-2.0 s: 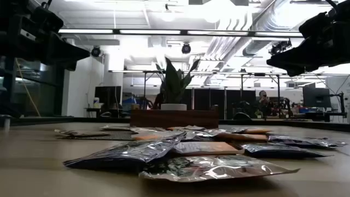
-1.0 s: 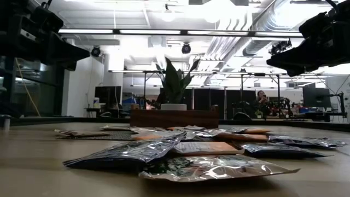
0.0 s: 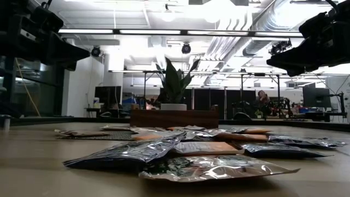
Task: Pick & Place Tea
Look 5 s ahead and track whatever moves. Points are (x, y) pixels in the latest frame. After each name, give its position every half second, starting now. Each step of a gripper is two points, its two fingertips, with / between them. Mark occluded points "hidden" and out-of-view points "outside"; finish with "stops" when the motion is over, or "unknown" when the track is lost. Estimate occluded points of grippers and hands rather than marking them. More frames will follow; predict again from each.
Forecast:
robot's right gripper: (272, 59)/(267, 62) (272, 59)/(267, 62) (272, 59)/(267, 62) (274, 58)/(269, 61) (274, 58)/(269, 61) (270, 58)/(266, 61) (269, 44)/(266, 49) (256, 60)/(254, 64) (251, 100)/(249, 101) (255, 108)/(252, 113) (254, 120)/(251, 122)

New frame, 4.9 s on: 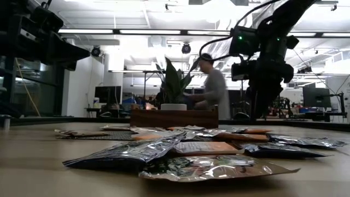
orange and white tea packet: (253, 131) (253, 131) (253, 131) (253, 131) (255, 130) (255, 129) (255, 129) (250, 125) (233, 115) (219, 102) (206, 84)
robot's right gripper: (254, 119)/(251, 122) (254, 125)/(251, 127) (253, 125)/(250, 126) (252, 126)/(250, 126) (254, 136)/(252, 136) (252, 132)/(251, 132) (251, 132)/(251, 132) (246, 128)/(246, 128) (231, 114)/(231, 114) (221, 99)/(221, 99) (207, 79)/(207, 79)

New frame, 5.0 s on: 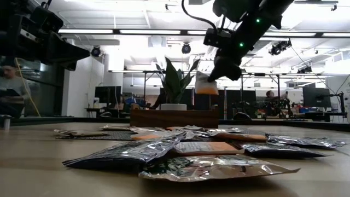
orange and white tea packet: (206, 84) (199, 85) (199, 101) (199, 105) (200, 109) (200, 113) stops
robot's right gripper: (207, 79)/(207, 79) (202, 82)/(202, 82) (200, 96)/(200, 96) (203, 100)/(203, 100) (203, 105)/(204, 99) (200, 99)/(202, 92) (212, 85)/(206, 85) (214, 71)/(203, 71) (238, 104)/(216, 104) (223, 105)/(200, 103) (217, 112)/(196, 109)

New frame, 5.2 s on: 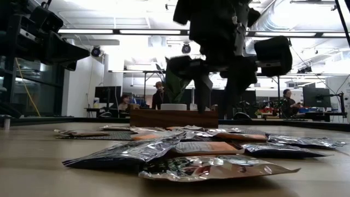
orange and white tea packet: (241, 137) (241, 137) (242, 137) (242, 137) (239, 135) (225, 127) (207, 111) (204, 97) (208, 93) (206, 97) (203, 100)
robot's right gripper: (222, 117)/(201, 115) (229, 126)/(206, 126) (228, 135)/(204, 133) (230, 141)/(208, 140) (221, 141)/(212, 140) (208, 132)/(207, 132) (186, 105)/(186, 105) (197, 87)/(197, 87) (204, 86)/(204, 86) (201, 88)/(201, 88) (198, 90)/(198, 90)

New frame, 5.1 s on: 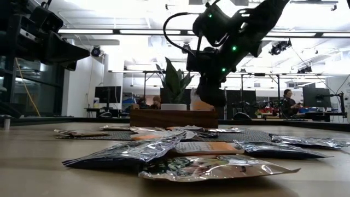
orange and white tea packet: (202, 100) (201, 106) (201, 110) (202, 114) stops
robot's right gripper: (196, 92)/(196, 92) (195, 98)/(195, 98) (195, 101)/(196, 95) (187, 91)/(190, 86) (180, 102)/(185, 106) (187, 115)/(195, 120) (191, 125)/(199, 129) (185, 124)/(193, 128) (186, 127)/(195, 130) (189, 129)/(193, 131) (189, 127)/(189, 127)

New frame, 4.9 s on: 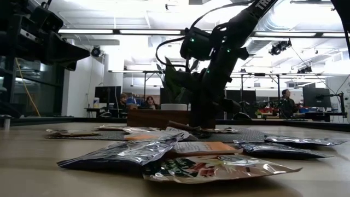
orange and white tea packet: (186, 127) (191, 111) (196, 95) (200, 95) (199, 101) (200, 107) (199, 114) stops
robot's right gripper: (189, 129)/(190, 129) (181, 106)/(181, 106) (198, 84)/(198, 84) (201, 83)/(201, 83) (195, 92)/(195, 92) (195, 99)/(195, 99) (197, 102)/(193, 97) (195, 89)/(194, 82) (193, 93)/(199, 95) (197, 108)/(208, 112) (177, 116)/(198, 128)

